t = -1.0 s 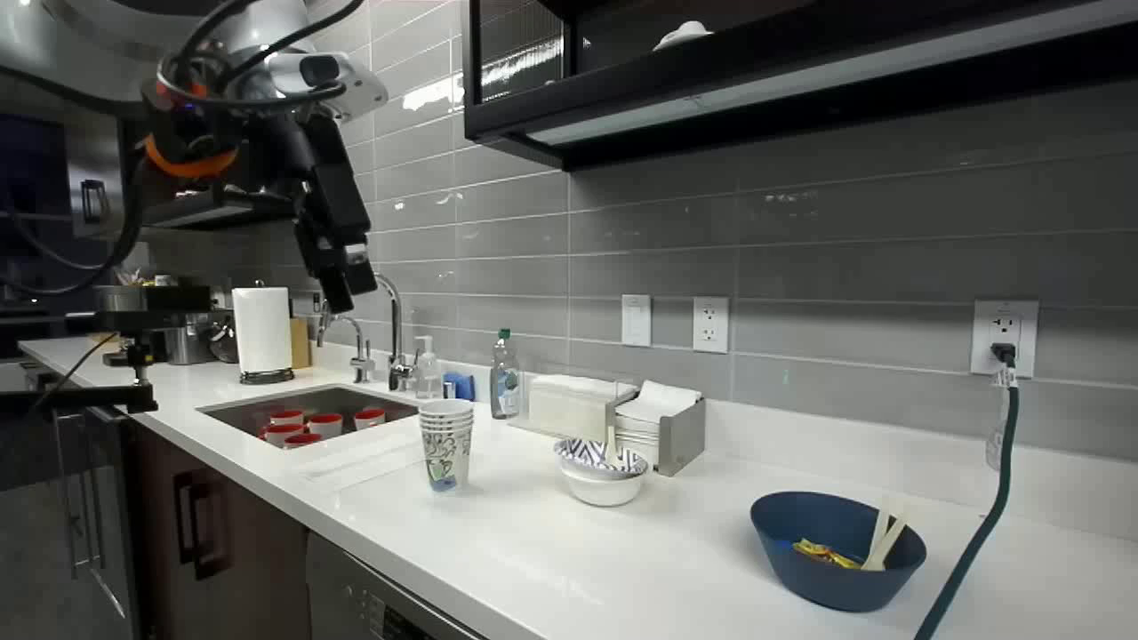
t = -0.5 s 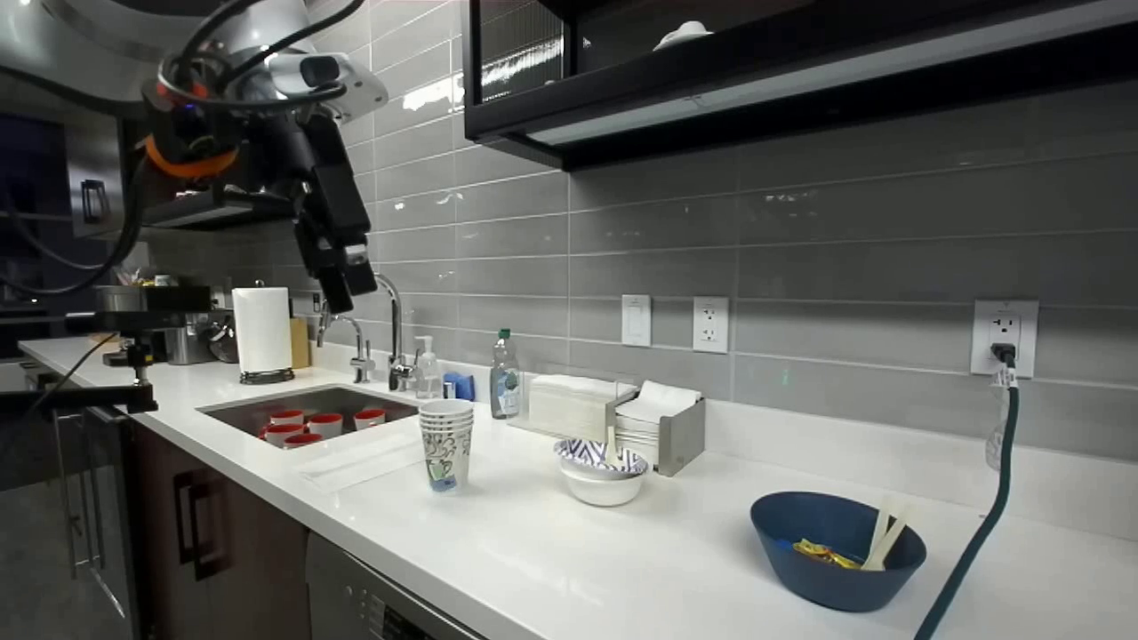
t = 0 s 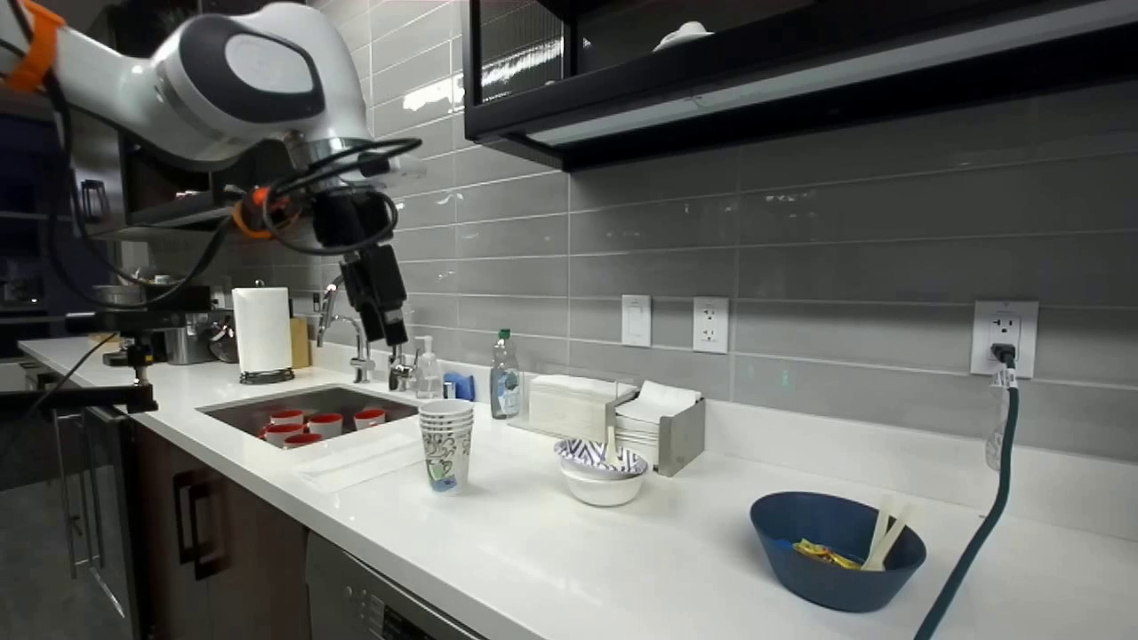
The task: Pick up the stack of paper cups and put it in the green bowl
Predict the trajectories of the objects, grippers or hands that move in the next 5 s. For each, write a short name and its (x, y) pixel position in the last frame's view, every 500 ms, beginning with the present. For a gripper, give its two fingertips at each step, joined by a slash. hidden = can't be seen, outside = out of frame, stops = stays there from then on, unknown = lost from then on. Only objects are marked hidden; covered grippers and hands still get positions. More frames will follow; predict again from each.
stack of patterned paper cups: (446, 446) (446, 446) (446, 446) (446, 446) (446, 446) (446, 446) (443, 446) (459, 431) (447, 421) (484, 399) (546, 381)
gripper: (400, 342)/(381, 339) (386, 382)/(372, 374) (390, 383)/(379, 370) (423, 412)/(419, 389) (440, 419)/(440, 400) (442, 425)/(443, 416) (442, 422)/(442, 420) (455, 410)/(454, 409) (446, 399)/(446, 398) (484, 374)/(484, 373) (524, 358)/(525, 357)

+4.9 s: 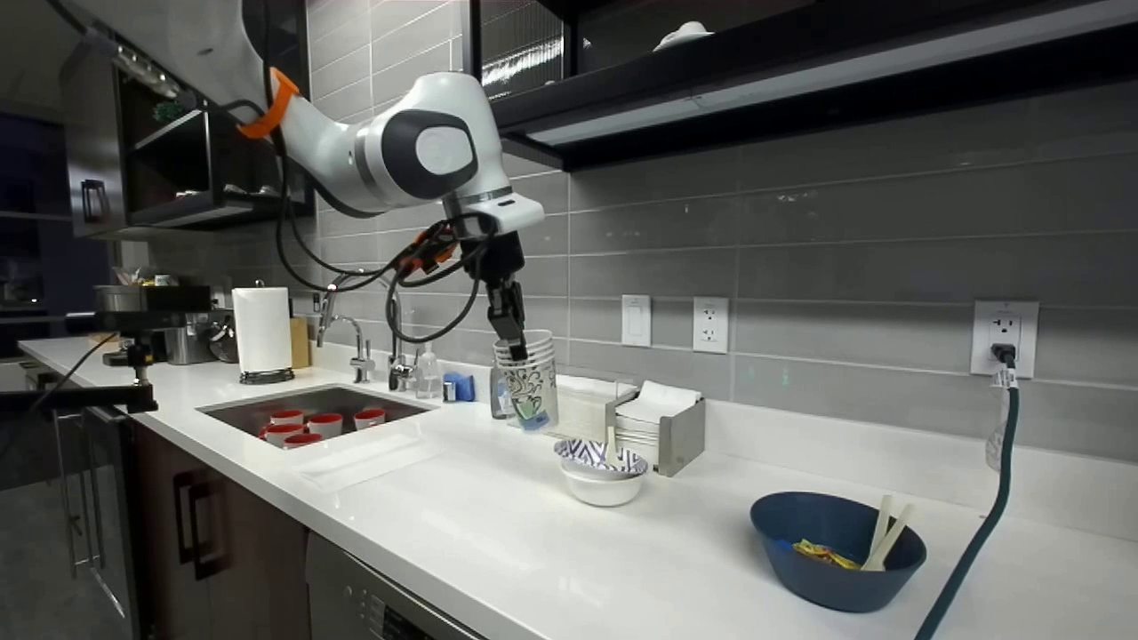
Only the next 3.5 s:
stack of patterned paper cups: (528, 380) (663, 385) (721, 417) (773, 451) (818, 481) (817, 488) (817, 496) (816, 500)
gripper: (523, 358)/(523, 357) (643, 359)/(643, 358) (792, 405)/(794, 403) (793, 432)/(795, 431) (791, 445)/(793, 444) (786, 463)/(789, 462) (773, 454)/(800, 445) (738, 360)/(779, 336)

